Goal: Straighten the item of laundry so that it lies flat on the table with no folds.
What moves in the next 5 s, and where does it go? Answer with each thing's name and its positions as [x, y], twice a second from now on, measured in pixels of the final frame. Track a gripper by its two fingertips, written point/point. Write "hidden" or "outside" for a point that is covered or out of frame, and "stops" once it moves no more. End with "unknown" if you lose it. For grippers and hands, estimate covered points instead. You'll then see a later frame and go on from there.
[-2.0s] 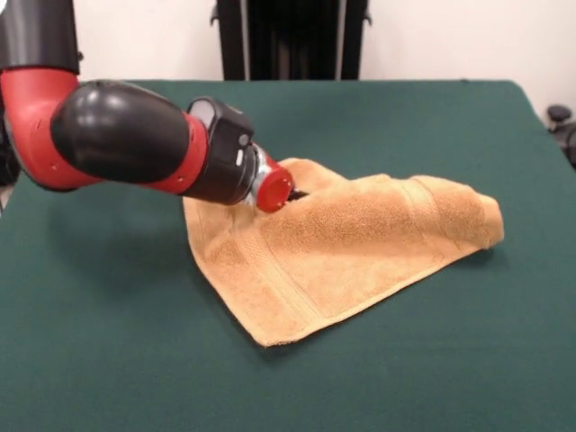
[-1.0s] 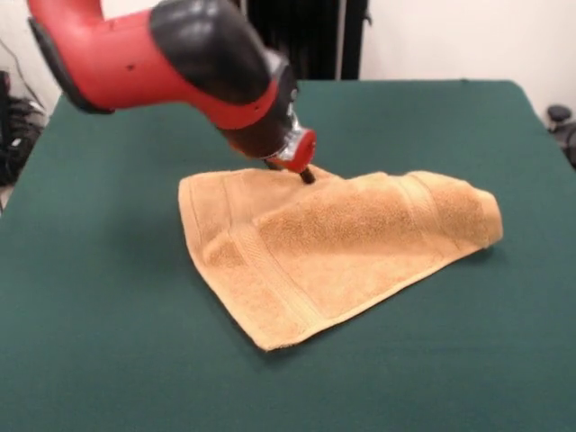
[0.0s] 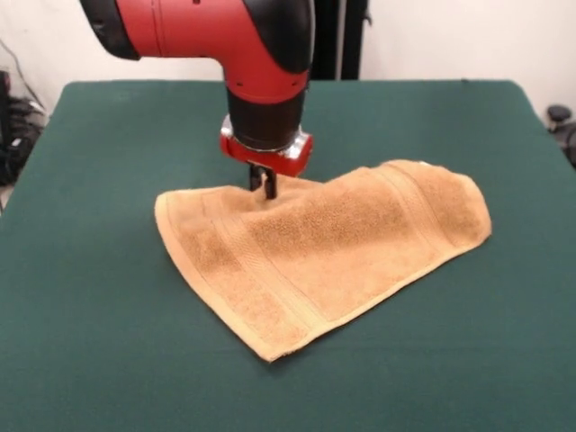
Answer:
orange towel: [313, 245] [298, 248] [279, 250] [275, 250] [274, 250] [262, 254] [250, 255] [239, 254] [234, 253] [233, 254] [232, 257]
gripper: [271, 192]/[271, 192] [249, 194]/[249, 194] [224, 193]/[224, 193] [212, 192]/[212, 192] [211, 192]/[211, 192] [193, 199]/[193, 199] [181, 206]/[181, 206] [162, 200]/[162, 200] [159, 202]/[159, 202] [158, 204]/[158, 204] [157, 209]/[157, 209]

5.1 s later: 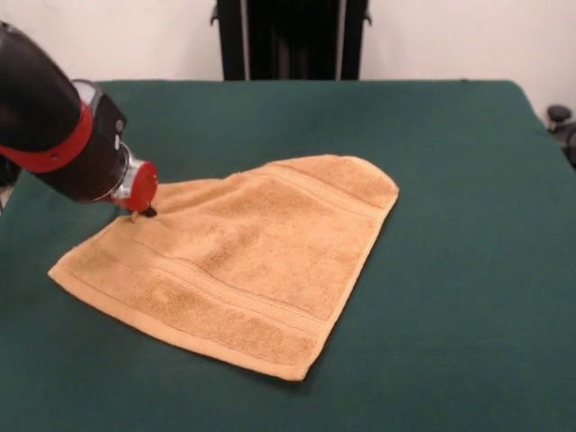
orange towel: [232, 258] [225, 303] [238, 343] [228, 357] [167, 374] [157, 378] [158, 380] [165, 374] [174, 367] [178, 365] [180, 364]
gripper: [154, 213]/[154, 213] [93, 277]/[93, 277] [170, 355]/[170, 355] [120, 378]/[120, 378] [27, 417]/[27, 417] [13, 423]/[7, 417] [22, 429]/outside [59, 398]/[38, 375] [114, 349]/[92, 328] [116, 343]/[95, 322] [118, 337]/[99, 316]

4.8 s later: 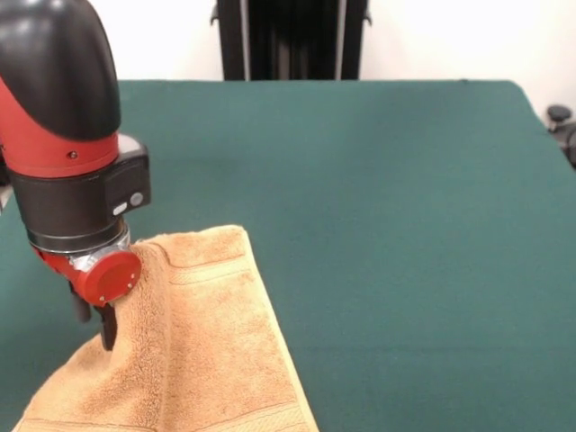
orange towel: [178, 365] [182, 363] [190, 362] [197, 363] [199, 362] [202, 361] [204, 360] stops
gripper: [116, 340]/[96, 319] [129, 327]/[115, 307] [146, 318]/[135, 299] [177, 314]/[164, 295] [224, 306]/[209, 289] [243, 302]/[227, 286] [261, 304]/[244, 288] [267, 307]/[252, 291] [270, 310]/[257, 294] stops

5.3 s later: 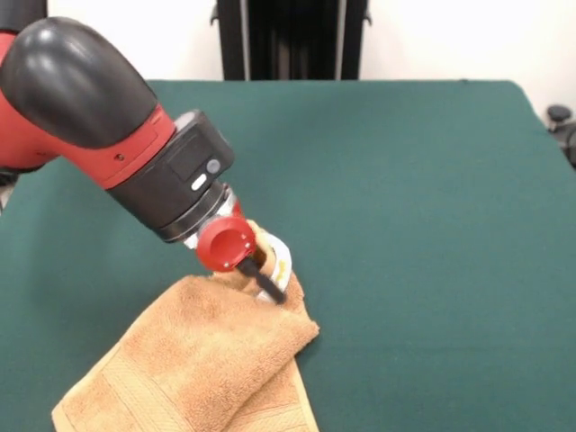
orange towel: [207, 357] [239, 334] [258, 321] [254, 318] [205, 339] [141, 353] [108, 351] [102, 349] [98, 342] [97, 330] [97, 318]
gripper: [288, 294]/[276, 279] [341, 236]/[325, 222] [358, 211]/[358, 211] [350, 208]/[350, 208] [239, 231]/[239, 231] [124, 230]/[124, 230] [35, 233]/[35, 233] [47, 230]/[47, 230] [35, 224]/[35, 224] [53, 202]/[53, 202] [56, 185]/[56, 185]

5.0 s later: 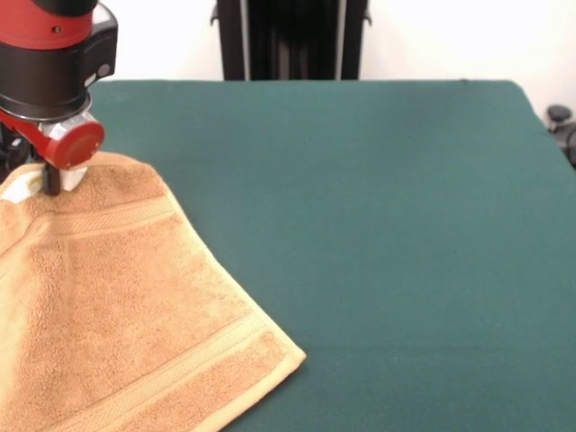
orange towel: [97, 318] [97, 301] [94, 288] [99, 278] [111, 274] [124, 273] [131, 274] [131, 278] stops
gripper: [56, 185]/[56, 185] [61, 174]/[61, 174] [60, 159]/[60, 159] [70, 149]/[70, 149] [116, 145]/[116, 145] [125, 142]/[125, 142] [139, 141]/[139, 141] [122, 169]/[120, 167] [134, 178]/[116, 159] [136, 178]/[118, 159] [133, 157]/[115, 136]

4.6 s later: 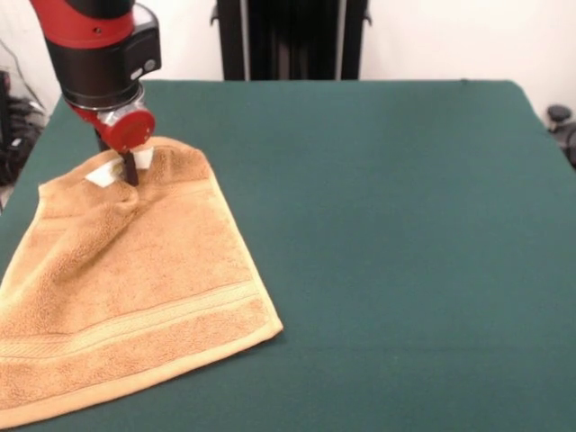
orange towel: [129, 280] [127, 278] [126, 277] [126, 277] [126, 277] [123, 279] [120, 281] stops
gripper: [136, 178]/[118, 159] [130, 146]/[113, 124] [126, 135]/[108, 111] [85, 175]/[66, 151] [53, 237]/[29, 214] [58, 292]/[37, 270] [50, 302]/[33, 280] [52, 302]/[30, 283] [52, 301]/[30, 283] [48, 299]/[18, 279] [29, 290]/outside

